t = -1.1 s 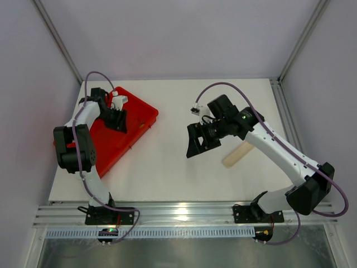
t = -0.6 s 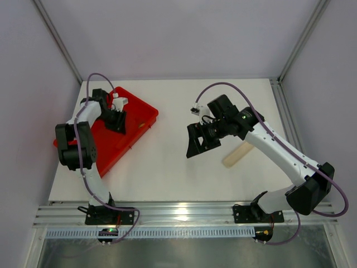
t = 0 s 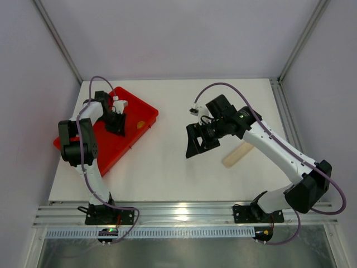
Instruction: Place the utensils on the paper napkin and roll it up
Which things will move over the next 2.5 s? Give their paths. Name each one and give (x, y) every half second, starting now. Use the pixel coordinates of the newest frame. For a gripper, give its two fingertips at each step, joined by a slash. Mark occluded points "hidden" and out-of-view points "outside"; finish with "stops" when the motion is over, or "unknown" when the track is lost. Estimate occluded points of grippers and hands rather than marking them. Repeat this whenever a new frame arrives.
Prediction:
robot's left gripper: (121, 135)/(125, 136) (122, 133)/(127, 134) (118, 131)/(125, 132) (116, 122)/(124, 122) (110, 113)/(127, 109) (127, 138)/(136, 132)
robot's right gripper: (187, 156)/(199, 152) (187, 157)/(199, 152) (187, 157)/(199, 152) (188, 155)/(201, 150) (190, 153)/(208, 150) (195, 165)/(211, 163)

